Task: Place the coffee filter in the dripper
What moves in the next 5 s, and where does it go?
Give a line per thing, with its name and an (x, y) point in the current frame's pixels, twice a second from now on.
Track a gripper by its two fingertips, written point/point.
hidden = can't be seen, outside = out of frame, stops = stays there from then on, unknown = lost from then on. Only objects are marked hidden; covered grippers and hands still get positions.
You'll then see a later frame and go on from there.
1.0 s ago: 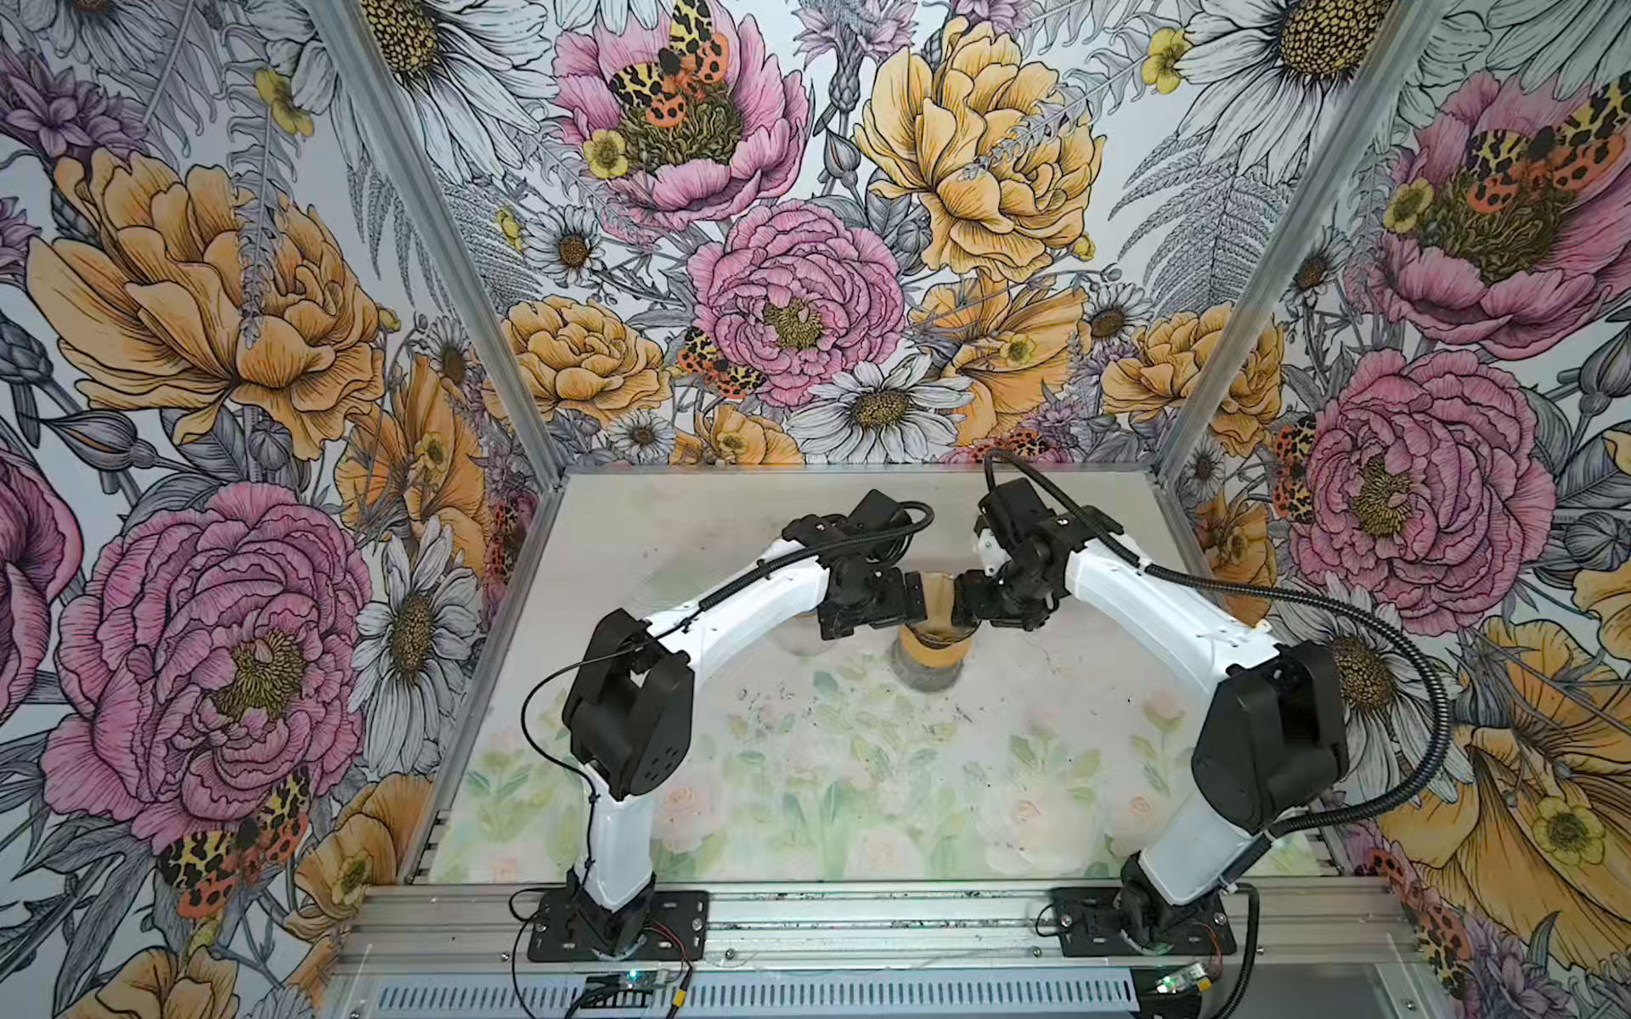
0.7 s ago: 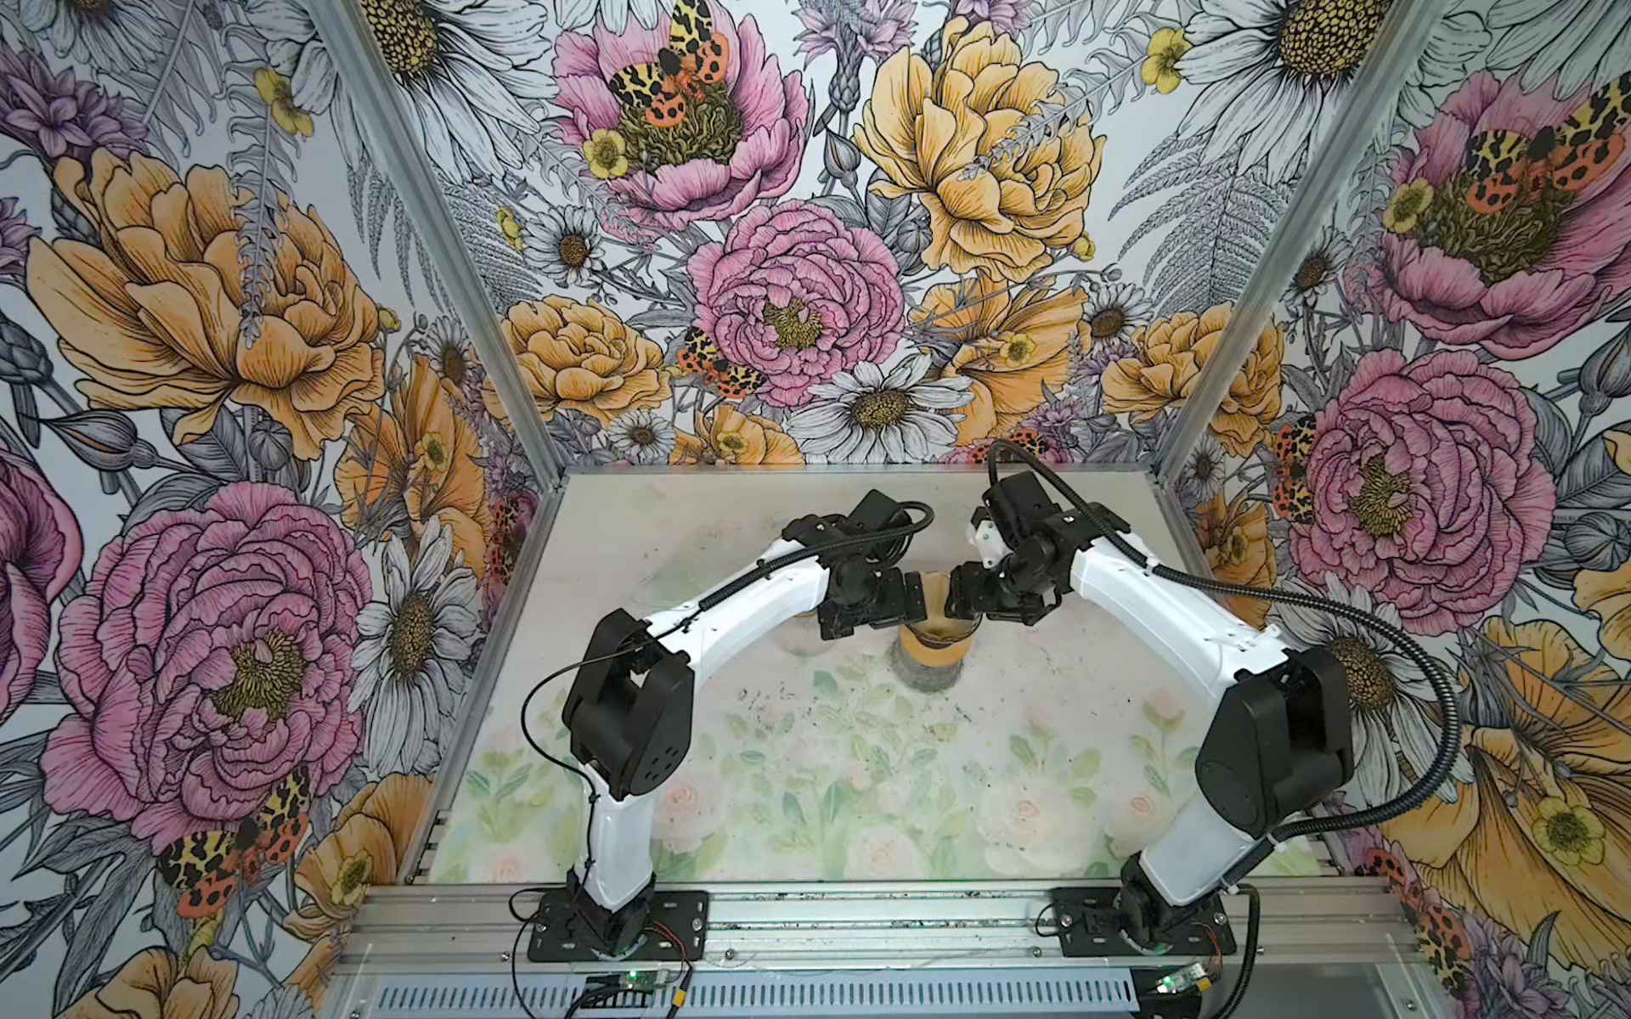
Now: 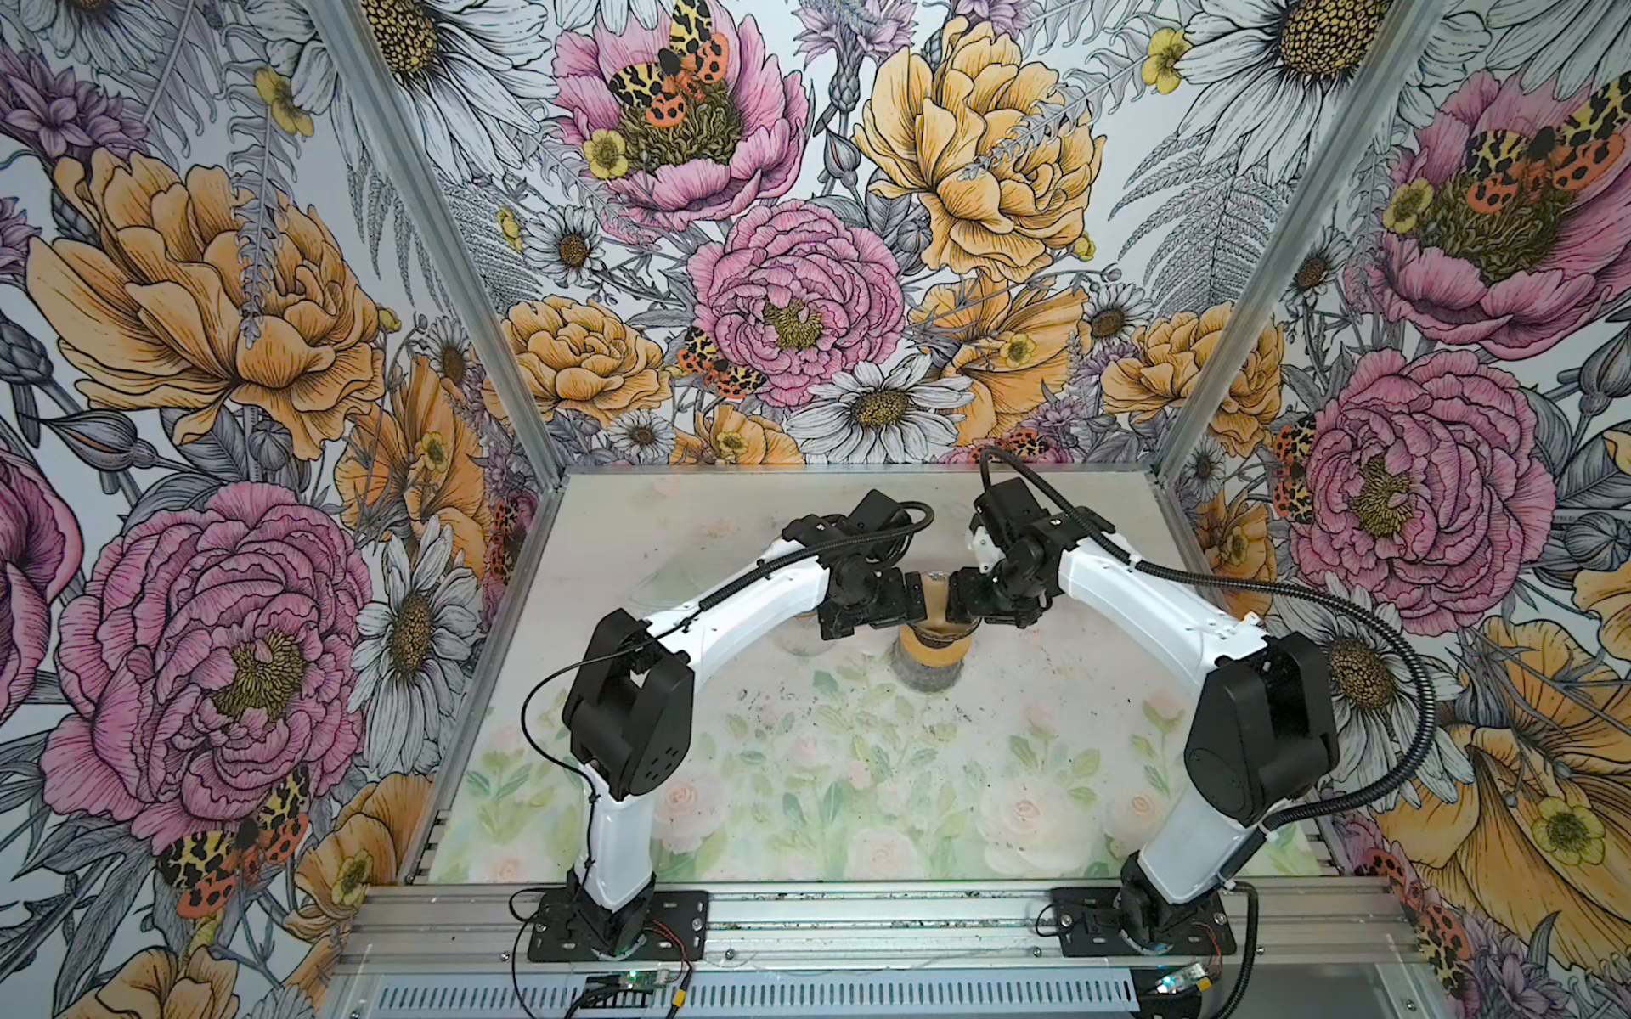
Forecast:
robot's left gripper: (855, 629)/(918, 616) (854, 629)/(918, 616) (854, 629)/(918, 616) (855, 630)/(919, 616) (861, 616)/(926, 601) (871, 611)/(938, 596) (873, 582)/(941, 570) (850, 560)/(915, 552) (809, 558)/(869, 547) (759, 560)/(820, 551) (659, 573)/(724, 555)
robot's right gripper: (951, 616)/(992, 617) (944, 614)/(984, 616) (954, 623)/(995, 625) (951, 616)/(992, 619) (948, 610)/(989, 613) (957, 594)/(998, 597) (969, 579)/(1012, 581) (972, 573)/(1019, 574) (977, 603)/(1037, 607) (993, 593)/(1059, 602) (995, 577)/(1062, 586)

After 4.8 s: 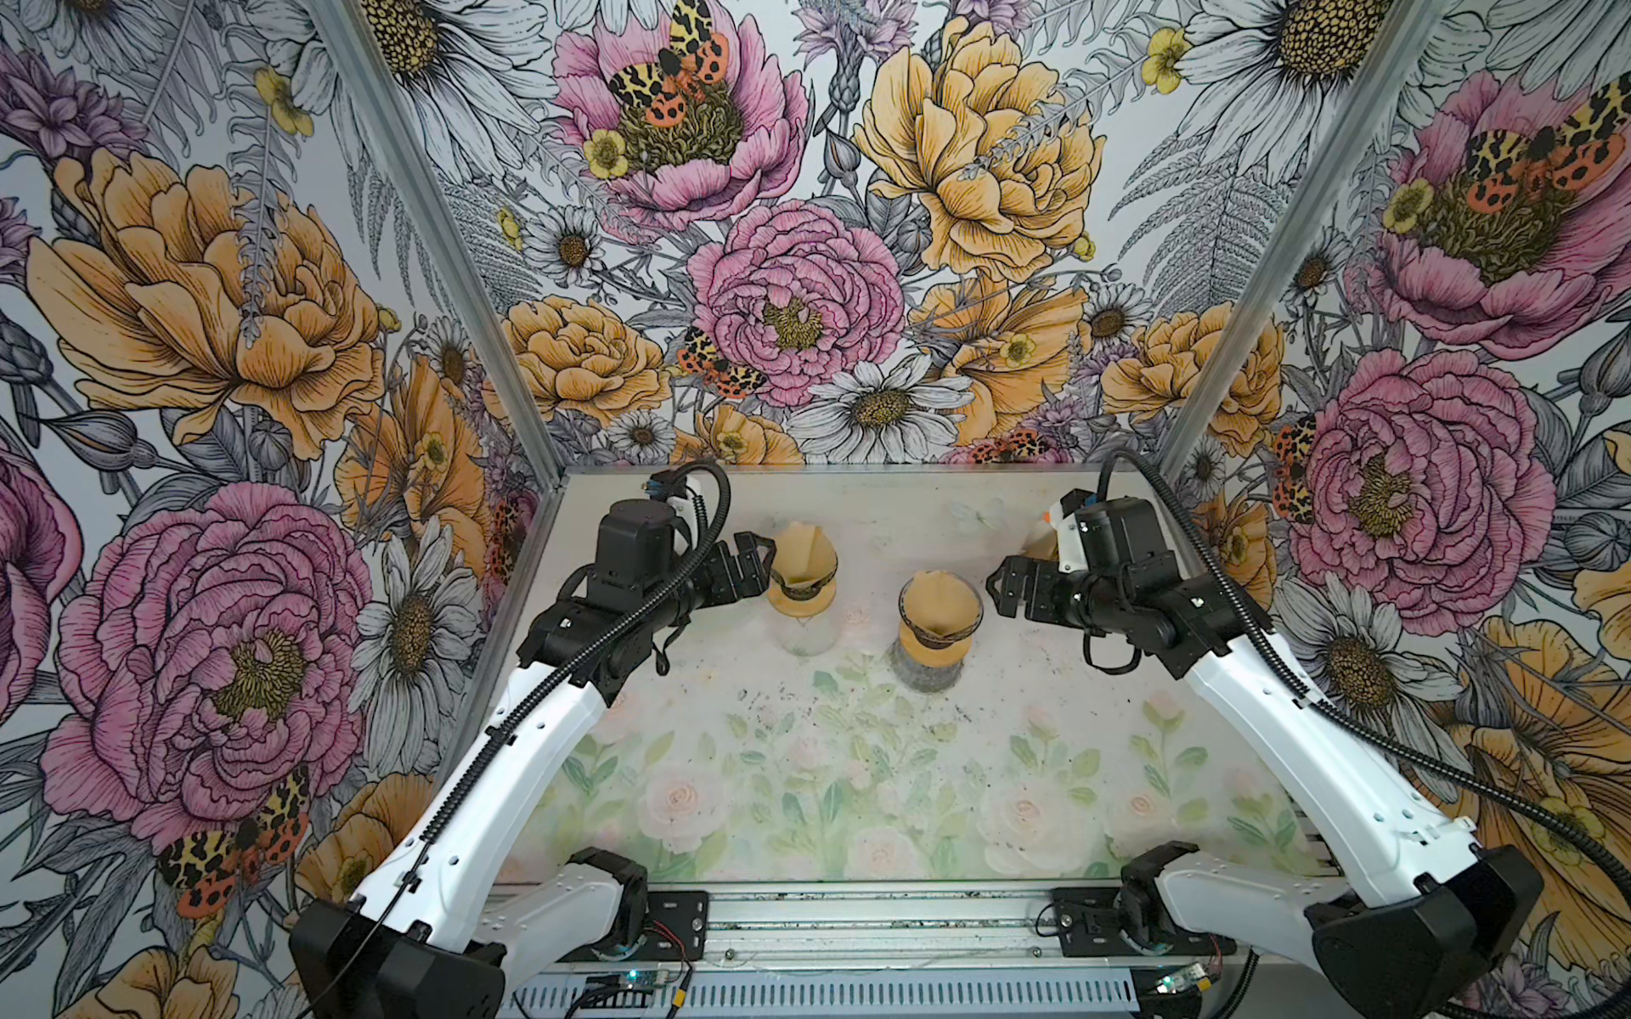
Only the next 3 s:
robot's left gripper: (708, 560)/(771, 547) (604, 593)/(673, 574) (585, 617)/(653, 600) (593, 604)/(659, 589) (600, 600)/(664, 586) (613, 594)/(676, 586) (613, 594)/(677, 586)
robot's right gripper: (990, 583)/(1057, 594) (1008, 577)/(1071, 583) (1048, 579)/(1113, 589) (1079, 584)/(1146, 595) (1065, 588)/(1131, 596) stops

